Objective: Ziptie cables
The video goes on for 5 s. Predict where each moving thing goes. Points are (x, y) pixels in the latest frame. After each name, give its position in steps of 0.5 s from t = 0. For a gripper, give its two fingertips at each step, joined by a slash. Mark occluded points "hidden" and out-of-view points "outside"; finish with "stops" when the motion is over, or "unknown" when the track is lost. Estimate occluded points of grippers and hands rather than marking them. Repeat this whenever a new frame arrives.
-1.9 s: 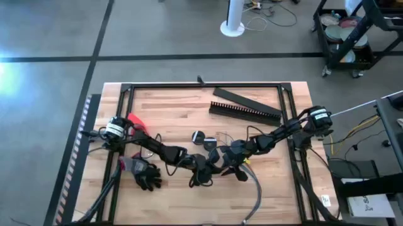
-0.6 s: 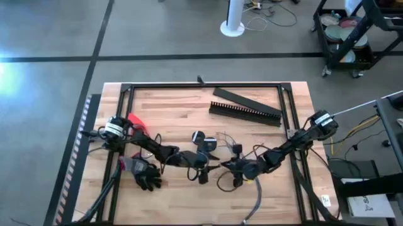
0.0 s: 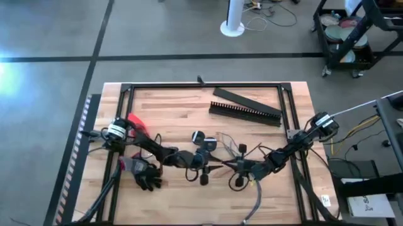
left gripper: (222, 161)/(224, 166) (225, 162)/(227, 167) (227, 163)/(228, 167) (228, 163)/(229, 166) (229, 164)/(230, 166) (230, 164)/(231, 167) (231, 164)/(232, 169) (232, 165)/(234, 169) (233, 167)/(233, 169) stops
right gripper: (222, 162)/(222, 163) (224, 162)/(224, 163) (225, 162)/(225, 165) (225, 162)/(225, 167) (226, 163)/(226, 168) (227, 163)/(227, 167) (228, 164)/(228, 166) (229, 165)/(229, 166) (230, 165)/(230, 169) (239, 156)/(237, 162) (246, 142)/(245, 147)

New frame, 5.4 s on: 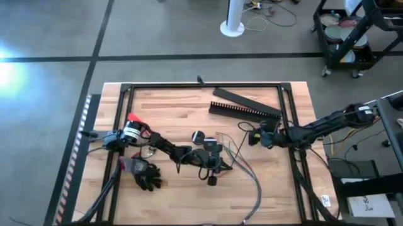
black zip tie: (240, 149) (239, 150) (240, 152) (244, 159) (246, 161) (247, 160) (247, 159) (247, 159) (246, 157) (244, 156) (244, 155)
right gripper: (248, 131)/(249, 134) (247, 130)/(245, 134) (246, 131)/(242, 135) (243, 139)/(241, 143) (243, 142)/(241, 147) (252, 144)/(251, 147) (254, 147)/(254, 150) (255, 149)/(255, 153) (252, 150)/(252, 153) (248, 150)/(248, 153) (246, 146)/(248, 150)

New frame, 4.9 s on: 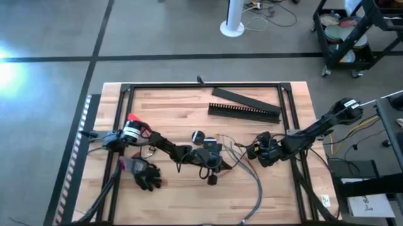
right gripper: (246, 148)/(247, 151) (244, 137)/(251, 143) (244, 137)/(252, 143) (245, 136)/(253, 143) (244, 135)/(252, 143) (241, 137)/(249, 145) (234, 142)/(243, 152) (231, 149)/(239, 158) (231, 157)/(238, 161) (231, 160)/(237, 161) (231, 161)/(236, 161)

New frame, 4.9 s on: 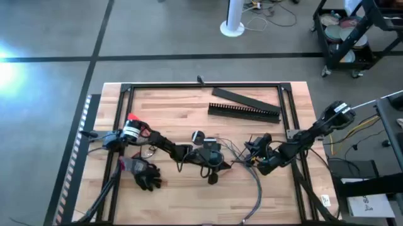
black zip tie: (242, 151) (242, 151) (242, 151) (241, 152) (239, 154) (237, 161) (235, 163) stops
right gripper: (231, 161)/(236, 161) (231, 160)/(235, 161) (232, 159)/(235, 160) (233, 163)/(235, 163) (234, 160)/(235, 161) (237, 150)/(237, 151) (234, 152)/(235, 153) stops

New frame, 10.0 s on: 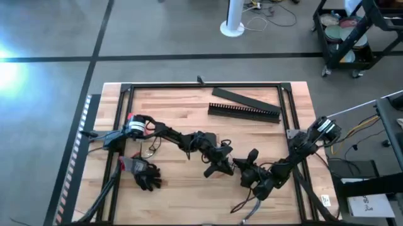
right gripper: (232, 158)/(233, 159) (232, 158)/(233, 159) (231, 159)/(231, 161) (229, 164)/(229, 165) (229, 168)/(229, 170) (243, 157)/(242, 168) (253, 139)/(247, 148) (252, 140)/(246, 149) (249, 141)/(244, 150) (247, 142)/(242, 151) (246, 143)/(241, 152)

